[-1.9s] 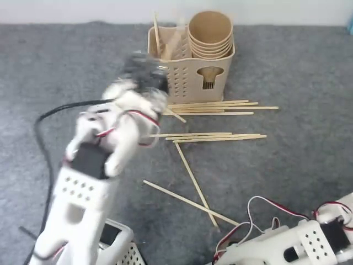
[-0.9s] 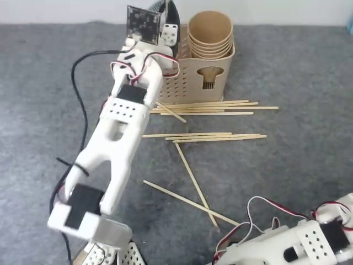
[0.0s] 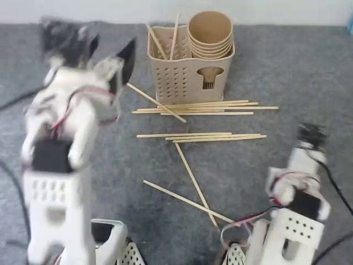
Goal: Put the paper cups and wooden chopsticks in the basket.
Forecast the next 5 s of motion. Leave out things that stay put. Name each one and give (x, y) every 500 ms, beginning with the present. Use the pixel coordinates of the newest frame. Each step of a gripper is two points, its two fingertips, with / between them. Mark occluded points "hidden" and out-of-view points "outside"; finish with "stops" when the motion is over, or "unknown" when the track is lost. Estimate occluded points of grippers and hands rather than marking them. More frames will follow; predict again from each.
wooden chopstick: (192, 203) (192, 203) (192, 203) (192, 203) (192, 204) (189, 211) (183, 151) (178, 60) (179, 31) (182, 39) (185, 48)
left gripper: (98, 34)/(136, 38) (61, 98)/(96, 94) (40, 119)/(71, 111) (20, 140)/(46, 127) (13, 148)/(37, 133) (15, 150)/(39, 136) (29, 151)/(53, 137) (49, 153)/(74, 139) (75, 154)/(101, 143) (105, 154)/(134, 146) (136, 154)/(167, 149)
right gripper: (276, 190)/(295, 194) (216, 185)/(237, 178) (198, 195)/(216, 185) (179, 205)/(195, 192) (175, 204)/(183, 195) (176, 205)/(180, 201) (177, 147)/(182, 145) (175, 54)/(181, 53) (184, 27)/(195, 27) (201, 42)/(220, 40) (218, 56)/(245, 54)

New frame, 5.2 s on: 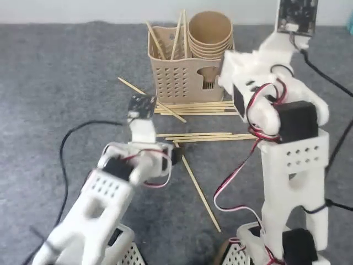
wooden chopstick: (198, 187) (189, 189) (180, 191) (172, 188) (156, 140) (142, 85) (153, 41) (165, 29) (172, 41) (176, 51) (176, 51)
left gripper: (148, 155)/(180, 150) (166, 156)/(183, 154) (180, 158)/(186, 158) (178, 163)/(182, 165) (156, 120)/(162, 120) (136, 61)/(142, 60) (142, 17)/(148, 17) (157, 0)/(162, 0) (140, 0)/(163, 0) (112, 16)/(152, 14) (79, 94)/(115, 83)
right gripper: (225, 62)/(255, 60) (234, 78)/(262, 78) (241, 92)/(268, 94) (242, 98)/(268, 99) (239, 113)/(264, 115) (232, 132)/(255, 133) (223, 152)/(245, 150) (219, 161)/(241, 158) (218, 161)/(240, 158) (217, 160)/(238, 155) (211, 152)/(227, 139)

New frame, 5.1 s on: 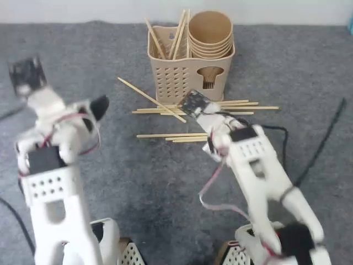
wooden chopstick: (184, 135) (184, 135) (183, 134) (179, 116) (173, 62) (182, 14) (180, 25) (180, 38) (181, 51) stops
wooden chopstick: (213, 137) (213, 136) (212, 141) (208, 131) (196, 83) (176, 33) (177, 42) (182, 53) (188, 63) stops
wooden chopstick: (220, 139) (220, 139) (220, 146) (220, 150) (220, 150) (220, 150) (220, 150) (220, 150) (220, 150) (220, 152) (219, 155)
left gripper: (73, 109)/(107, 97) (56, 144)/(86, 129) (52, 151)/(81, 135) (52, 150)/(80, 134) (52, 150)/(80, 134) (53, 151)/(81, 136) (53, 151)/(81, 136) (79, 148)/(112, 136) (111, 143)/(150, 136) (138, 141)/(171, 137) (164, 140)/(188, 137)
right gripper: (210, 150)/(225, 136) (199, 143)/(209, 129) (198, 141)/(203, 134) (199, 129)/(201, 124) (160, 54)/(165, 50) (183, 0)/(190, 0) (179, 0)/(186, 0) (201, 24)/(219, 23) (228, 54)/(262, 52) (250, 87)/(282, 86) (271, 121)/(297, 123)

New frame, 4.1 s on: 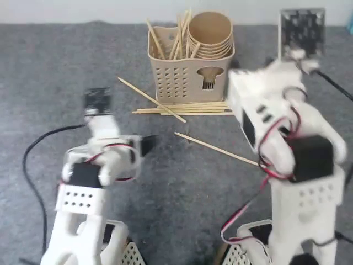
wooden chopstick: (220, 150) (220, 153) (219, 155) (205, 177) (202, 176) (202, 116) (147, 6) (156, 21) (163, 46) (166, 59) (166, 60)
left gripper: (117, 142)/(157, 136) (143, 141)/(174, 137) (169, 139)/(191, 137) (197, 141)/(204, 141) (203, 146)/(209, 146) (201, 106)/(206, 108) (132, 0)/(138, 0) (147, 0)/(153, 0) (138, 0)/(168, 6) (89, 36)/(130, 29) (92, 88)/(120, 74)
right gripper: (234, 60)/(270, 57) (254, 94)/(285, 94) (275, 127)/(300, 130) (291, 155)/(312, 159) (291, 155)/(312, 159) (287, 159)/(308, 163) (282, 162)/(303, 166) (282, 162)/(303, 166) (281, 163)/(302, 167) (279, 165)/(299, 169) (277, 167)/(298, 170)

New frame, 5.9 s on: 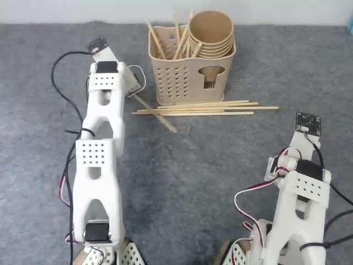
wooden chopstick: (145, 104) (136, 113) (117, 69) (110, 30) (143, 11) (156, 29) (160, 54) (160, 63) stops
left gripper: (127, 96)/(137, 92) (125, 98)/(130, 97) (105, 37)/(110, 36) (99, 0)/(104, 0) (135, 0)/(141, 0) (154, 0)/(160, 0) (157, 0)/(188, 0) (122, 0)/(165, 0) (79, 28)/(118, 23) (43, 70)/(76, 59) (43, 104)/(73, 91)
right gripper: (275, 170)/(296, 174) (275, 169)/(296, 173) (269, 173)/(290, 176) (265, 176)/(285, 178) (263, 176)/(283, 177) (263, 176)/(283, 177) (263, 176)/(283, 177) (263, 176)/(283, 177) (269, 148)/(286, 140) (268, 121)/(278, 105) (265, 119)/(272, 101)

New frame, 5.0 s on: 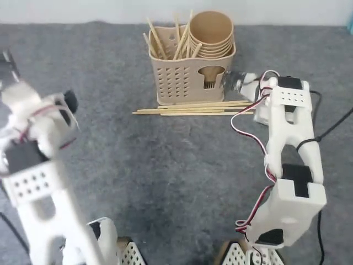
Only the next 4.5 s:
wooden chopstick: (178, 112) (178, 112) (178, 112) (178, 112) (178, 116) (177, 122) (174, 126) (171, 128) (169, 130) (167, 135)
wooden chopstick: (183, 109) (183, 109) (183, 109) (183, 110) (182, 113) (181, 120) stops
wooden chopstick: (203, 104) (203, 104) (203, 104) (203, 105) (201, 114) (200, 126) stops
wooden chopstick: (212, 105) (212, 105) (212, 105) (212, 108) (211, 123) (208, 137) (206, 142) (206, 143) (206, 145) (206, 151)
wooden chopstick: (232, 108) (232, 108) (232, 108) (232, 111) (233, 124) (234, 138) stops
wooden chopstick: (207, 114) (207, 114) (207, 114) (207, 115) (206, 121) (205, 131) stops
left gripper: (43, 104)/(73, 91) (78, 126)/(108, 115) (93, 129)/(112, 119) (100, 130)/(117, 121) (100, 131)/(118, 122) (100, 132)/(118, 123) (98, 131)/(115, 123) (96, 132)/(113, 123) stops
right gripper: (265, 119)/(272, 101) (263, 104)/(281, 112) (256, 99)/(271, 113) (238, 104)/(256, 113) (230, 118)/(250, 121) (227, 135)/(247, 133) (223, 148)/(244, 144) (212, 149)/(225, 138) (203, 149)/(210, 136) (202, 151)/(207, 143)

